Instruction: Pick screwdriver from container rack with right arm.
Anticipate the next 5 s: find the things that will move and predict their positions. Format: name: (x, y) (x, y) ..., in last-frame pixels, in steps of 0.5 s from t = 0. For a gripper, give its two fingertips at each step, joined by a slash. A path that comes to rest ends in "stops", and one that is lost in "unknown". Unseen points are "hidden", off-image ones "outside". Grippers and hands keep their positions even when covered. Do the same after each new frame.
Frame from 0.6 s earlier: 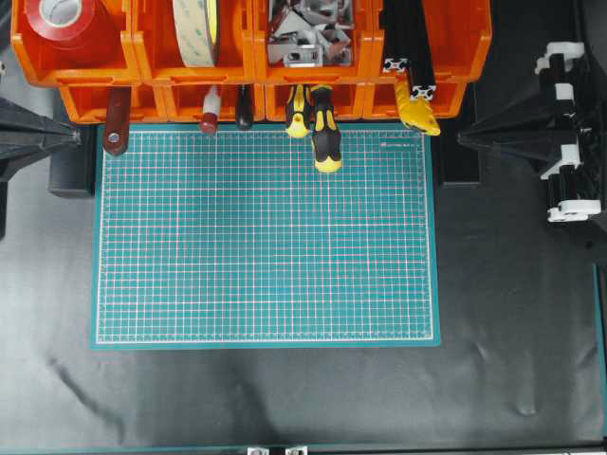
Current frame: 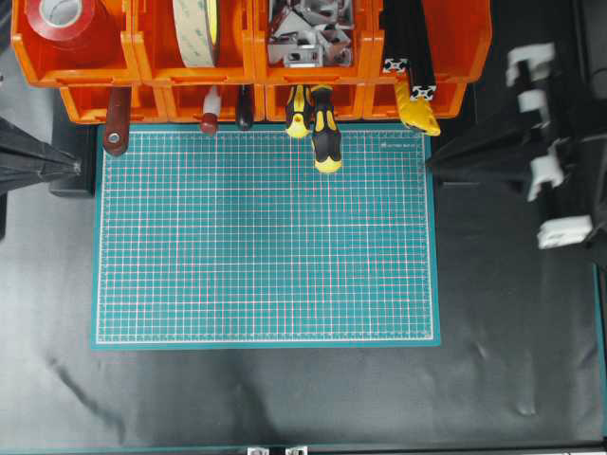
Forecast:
large yellow and black screwdriver: (323, 106) (323, 106) (323, 106) (323, 106) (323, 106) (323, 106) (323, 106) (328, 108) (342, 120) (368, 147) (412, 230)
robot's left gripper: (86, 162)/(85, 170) (88, 164)/(87, 172) (89, 165)/(88, 173) (87, 166)/(85, 173) (84, 167)/(83, 174) (79, 165)/(78, 173) (79, 166)/(78, 173) (79, 166)/(78, 173) (77, 165)/(75, 172) (76, 164)/(75, 172) (71, 163)/(70, 170)
robot's right gripper: (434, 175)/(432, 163) (360, 188)/(358, 176) (340, 158)/(341, 147) (350, 205)/(354, 172) (343, 219)/(343, 168) (319, 174)/(324, 124) (317, 166)/(322, 125) (328, 162)/(334, 131) (340, 169)/(351, 139) (375, 207)/(385, 179) (412, 299)/(420, 278)

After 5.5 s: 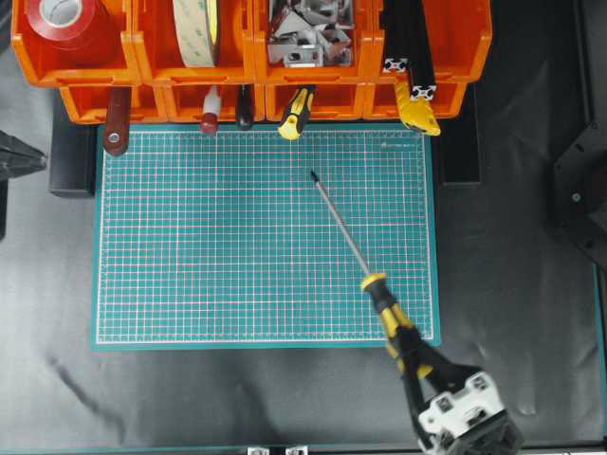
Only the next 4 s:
large yellow and black screwdriver: (370, 277) (305, 278) (277, 244) (271, 236) (275, 238) (281, 240) (286, 243) stops
robot's left gripper: (51, 156)/(49, 164) (49, 156)/(47, 163) (47, 157)/(45, 164) (47, 157)/(45, 165) (47, 157)/(45, 165) (47, 158)/(45, 165) (47, 158)/(45, 166) (37, 159)/(36, 166) (16, 154)/(14, 162)
robot's right gripper: (399, 353)/(398, 336) (342, 343)/(333, 325) (299, 285)/(286, 263) (296, 291)/(284, 267) (296, 301)/(283, 277) (302, 320)/(280, 277) (296, 317)/(291, 263) (313, 304)/(332, 235) (362, 277)/(393, 205)

